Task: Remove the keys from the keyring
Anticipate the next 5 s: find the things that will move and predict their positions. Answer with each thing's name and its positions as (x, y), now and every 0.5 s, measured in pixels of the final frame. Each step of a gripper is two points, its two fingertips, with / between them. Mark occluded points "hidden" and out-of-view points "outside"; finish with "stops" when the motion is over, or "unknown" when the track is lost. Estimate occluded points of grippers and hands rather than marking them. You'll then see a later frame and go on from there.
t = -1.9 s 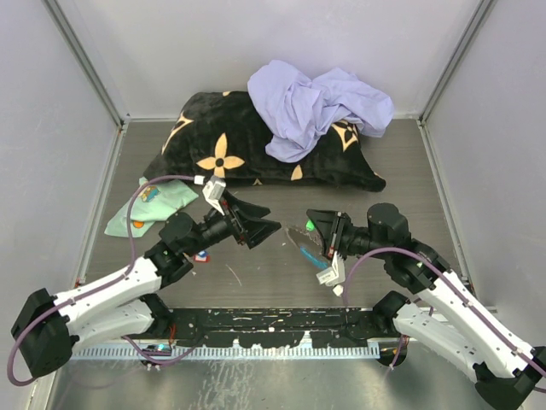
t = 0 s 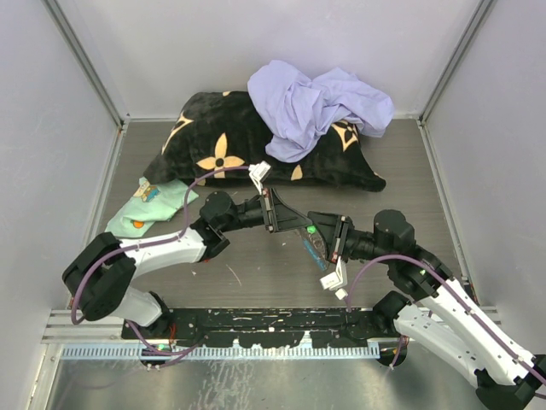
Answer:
large keyring with blue grip: (313, 249) (305, 254) (308, 250) (309, 248) (307, 249) (305, 250) (302, 247) (296, 236) (292, 230) (291, 235) (290, 236)
key with green tag: (311, 230) (310, 230) (310, 229) (310, 228) (309, 226) (308, 224) (306, 220) (299, 212) (294, 207) stops
robot's left gripper: (312, 222)/(313, 222) (310, 223)/(310, 223) (307, 224)/(308, 224) (309, 227)/(309, 227) (311, 228)/(312, 228) (313, 226)/(313, 226) (305, 219)/(305, 218) (295, 209)/(295, 209) (290, 208)/(290, 208) stops
robot's right gripper: (307, 216)/(306, 216) (306, 216)/(306, 216) (306, 216)/(306, 216) (306, 217)/(305, 216) (306, 218)/(305, 217) (309, 218)/(305, 214) (321, 219)/(312, 210) (327, 213)/(331, 180) (312, 207)/(314, 196) (294, 209)/(294, 197) (295, 206)/(295, 198)

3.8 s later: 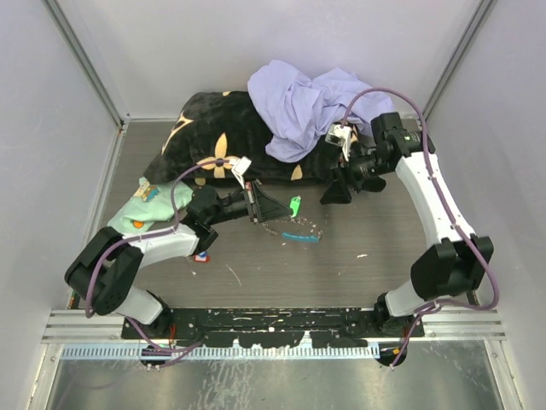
robot's left gripper: (292, 209)/(292, 209) (291, 209)/(291, 209) (290, 208)/(290, 208) (291, 209)/(292, 210) (289, 210)/(289, 211) (271, 210)/(273, 213) (282, 219)/(287, 224) (286, 213)/(291, 217) (287, 210)/(291, 213) stops
robot's right gripper: (320, 202)/(325, 187) (300, 208)/(300, 196) (295, 204)/(296, 193) (292, 204)/(292, 201) (292, 204)/(292, 204) (296, 197)/(296, 196) stops

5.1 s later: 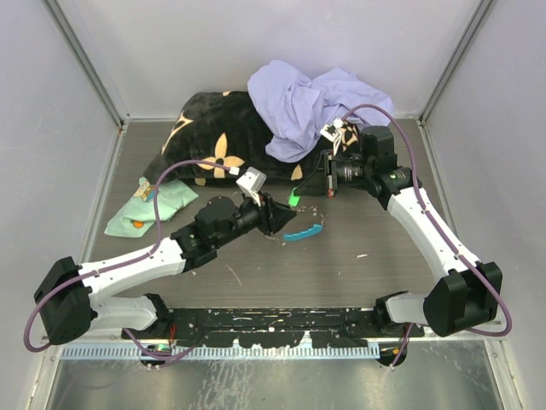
key with green tag: (293, 200) (295, 198) (297, 196) (295, 201) (292, 204) (294, 205) (297, 205) (299, 207) stops
robot's left gripper: (290, 208)/(295, 212) (293, 210)/(294, 211) (292, 213)/(292, 214) (291, 219)/(291, 220) (282, 219)/(283, 219) (278, 222)/(282, 230) (268, 212)/(280, 229) (274, 206)/(282, 215) (286, 206)/(293, 215) (295, 206)/(301, 214) (303, 209)/(306, 212)
robot's right gripper: (295, 192)/(295, 192) (296, 191)/(296, 191) (299, 189)/(299, 189) (298, 194)/(298, 194) (296, 196)/(296, 196) (296, 192)/(296, 192) (299, 198)/(299, 198) (302, 198)/(302, 198) (303, 202)/(303, 201) stops

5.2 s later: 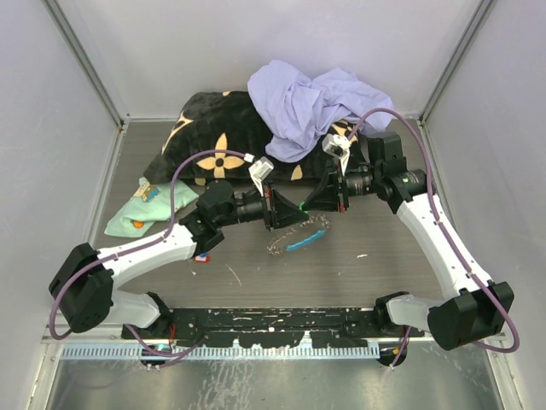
large keyring with blue grip: (299, 234) (296, 230) (294, 232) (295, 241) (294, 245) (292, 244) (293, 241) (296, 240) (297, 243) (294, 243) (286, 238)
key with green tag: (303, 208) (296, 201) (292, 200) (294, 204) (296, 207) (297, 208) (297, 209) (298, 209) (297, 210) (294, 211) (287, 212)
robot's left gripper: (307, 214)/(308, 215) (303, 211)/(303, 211) (294, 205)/(294, 206) (301, 215)/(301, 216) (301, 215)/(301, 216) (303, 215)/(303, 216) (303, 216)/(303, 217) (304, 215)/(303, 217) (303, 216)/(303, 217) (300, 217)/(300, 218) (294, 217)/(294, 218)
robot's right gripper: (302, 207)/(302, 207) (305, 199)/(305, 181) (311, 219)/(310, 197) (308, 214)/(307, 204) (304, 222)/(302, 213) (301, 224)/(299, 216) (300, 222)/(298, 215) (299, 224)/(297, 217) (298, 222)/(297, 221) stops

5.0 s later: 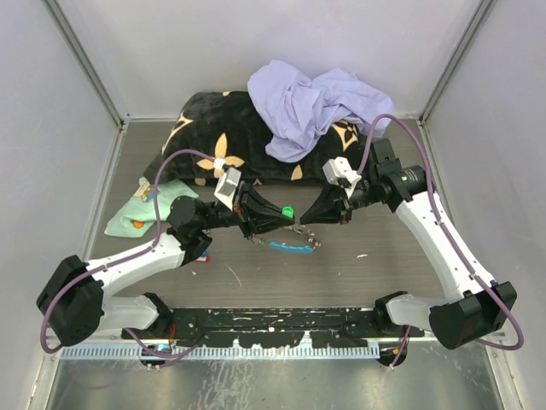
large keyring with blue grip: (285, 237) (288, 239) (282, 229) (278, 220) (279, 219) (280, 217) (281, 216) (283, 214) (285, 217) (280, 223) (277, 226)
key with green tag: (288, 212) (285, 205) (282, 197) (283, 191) (282, 187) (280, 184) (279, 182) stops
robot's left gripper: (294, 217)/(294, 218) (288, 207)/(288, 208) (285, 203)/(286, 203) (286, 193)/(287, 194) (283, 192)/(284, 192) (284, 190)/(285, 190) (286, 190)/(287, 190) (285, 189)/(286, 189) stops
robot's right gripper: (300, 221)/(300, 221) (305, 217)/(302, 207) (308, 221)/(305, 209) (301, 217)/(300, 208) (292, 210)/(292, 202) (290, 208)/(289, 202) (286, 205)/(286, 201) (286, 201)/(286, 201) (286, 197)/(286, 197) (287, 204)/(288, 198) (283, 206)/(284, 200)

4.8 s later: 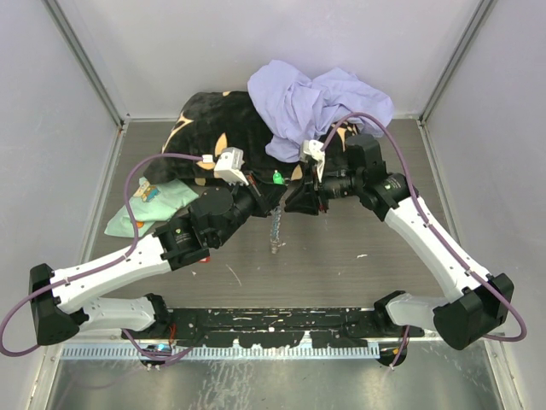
large keyring with blue grip: (276, 226) (279, 225) (290, 218) (291, 213) (287, 218) (287, 220) (288, 223) (291, 225) (299, 224) (306, 222) (307, 223)
key with green tag: (278, 179) (278, 178) (278, 178) (276, 175) (275, 175) (275, 175) (280, 176) (285, 177) (288, 178) (292, 180) (294, 179)
robot's left gripper: (283, 186)/(284, 186) (284, 185)/(285, 185) (284, 185)/(285, 185) (283, 183)/(284, 183) (282, 182)/(283, 182) (282, 182)/(283, 182) (287, 184)/(288, 183) (291, 185)/(292, 185) (297, 186)/(298, 186) (300, 190)/(301, 190) (300, 186)/(301, 185)
robot's right gripper: (285, 209)/(285, 203) (285, 200)/(285, 195) (284, 198)/(284, 196) (283, 197)/(283, 196) (280, 196)/(281, 194) (283, 194)/(283, 194) (286, 196)/(286, 195) (289, 200)/(289, 200) (296, 200)/(296, 199) (310, 196)/(312, 185) (302, 204)/(304, 195)

